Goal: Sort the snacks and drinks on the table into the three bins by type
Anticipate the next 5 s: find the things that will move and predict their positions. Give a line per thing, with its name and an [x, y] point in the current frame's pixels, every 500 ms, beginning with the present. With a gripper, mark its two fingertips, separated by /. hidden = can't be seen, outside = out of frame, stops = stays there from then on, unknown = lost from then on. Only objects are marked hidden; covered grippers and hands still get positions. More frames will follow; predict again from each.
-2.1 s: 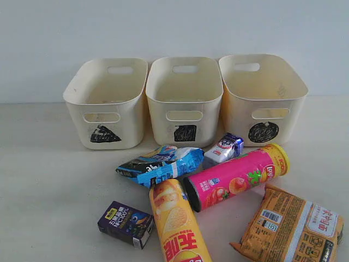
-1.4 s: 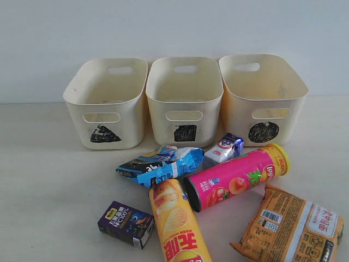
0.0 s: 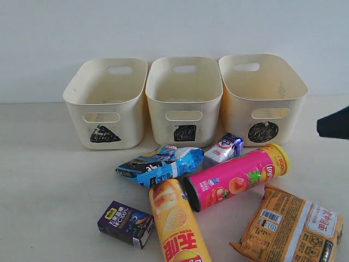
orange noodle packet: [291, 231] [291, 231] [291, 231] [284, 224] [275, 225] [263, 230] [270, 234] [304, 228] [303, 201] [298, 146] [304, 32]
pink chips can: [236, 177] [236, 177] [236, 177] [230, 174] stops
robot's right gripper: [316, 125]/[316, 125] [313, 220]/[341, 250] [301, 217]/[331, 260] [288, 190]/[305, 228] [250, 191]/[272, 219] [250, 215]/[265, 231] [264, 225]/[282, 237] [305, 195]/[315, 197] [308, 193]/[312, 194] [308, 122]/[312, 122] [315, 0]/[318, 1]

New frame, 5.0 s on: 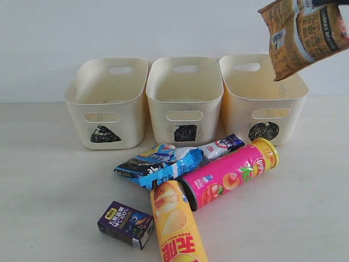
orange noodle packet: [304, 32] [282, 74] [278, 95] [278, 95] [278, 95] hidden [278, 95] hidden hidden hidden [278, 95]
pink chips can: [227, 174] [229, 175] [229, 175] [229, 175] [229, 175] [229, 175] [229, 175] [229, 175] [230, 175] [233, 178] [235, 180]
blue noodle packet: [159, 165] [159, 165] [159, 165] [159, 165] [159, 165] [159, 165] [159, 165] [159, 165] [158, 165] [154, 168] [151, 170]
robot's right gripper: [315, 0]/[318, 1] [288, 47]/[291, 48] [283, 29]/[302, 35] [287, 45]/[287, 45] [292, 69]/[292, 69] [237, 133]/[237, 133] [201, 173]/[201, 173] [191, 207]/[210, 194] [157, 240]/[190, 207] [115, 222]/[144, 189] [102, 234]/[127, 199]

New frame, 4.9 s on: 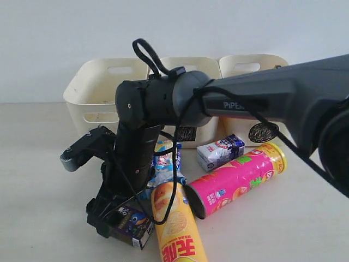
purple juice box: [126, 224] [124, 208] [122, 192] [125, 171] [147, 129] [169, 87] [178, 99] [172, 122] stops
robot's right gripper: [101, 234]/[127, 199] [107, 236]/[131, 200] [115, 244]/[128, 223] [110, 174]/[122, 152] [159, 56]/[176, 43] [170, 48]/[187, 38] [165, 68]/[192, 53] [196, 88]/[196, 88] [223, 117]/[223, 117] [241, 169]/[241, 169] [337, 151]/[337, 151]

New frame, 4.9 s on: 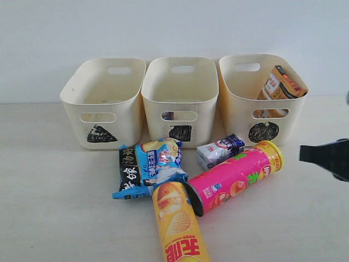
robot's left gripper: outside outside outside outside outside outside outside outside [6, 86]/[8, 87] [148, 152]/[165, 150] [141, 196]/[194, 194]
robot's right gripper: [313, 158]/[314, 158] outside outside outside outside outside outside outside outside stops

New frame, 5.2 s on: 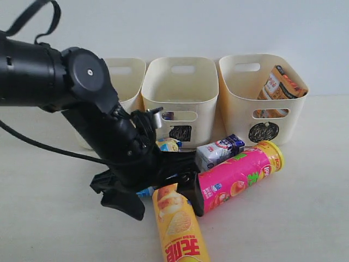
yellow chips can: [181, 236] [181, 236] [175, 241] [149, 178] [112, 68] [78, 11] [91, 48] [111, 91] [109, 96] stops
robot's left gripper: [145, 214]/[201, 207] [163, 251]/[214, 235] [166, 261]/[205, 252] [159, 222]/[200, 218] [104, 75]/[139, 59] outside [81, 47]/[110, 49] [85, 23]/[120, 30] [119, 30]/[121, 30] [204, 80]/[205, 81] [239, 157]/[245, 167]

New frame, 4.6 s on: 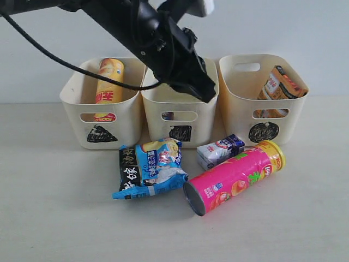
yellow chips can: [109, 96] [109, 96] [109, 96] [109, 96] [109, 96] [109, 96] [109, 96] [109, 96] [108, 97] [105, 102] [102, 108]
pink chips can: [234, 178] [234, 178] [234, 179] [237, 183] [238, 176] [241, 124] [209, 45] [157, 39] [113, 39] [117, 66] [122, 93]
robot's left gripper: [210, 94]/[211, 95] [235, 164]/[246, 181] [221, 154]/[249, 195] [217, 179]/[240, 213] [216, 176]/[238, 204] [221, 122]/[251, 149] [168, 40]/[204, 57] [93, 14]/[129, 18] [99, 49]/[130, 52] [93, 60]/[133, 59] [97, 54]/[115, 54]

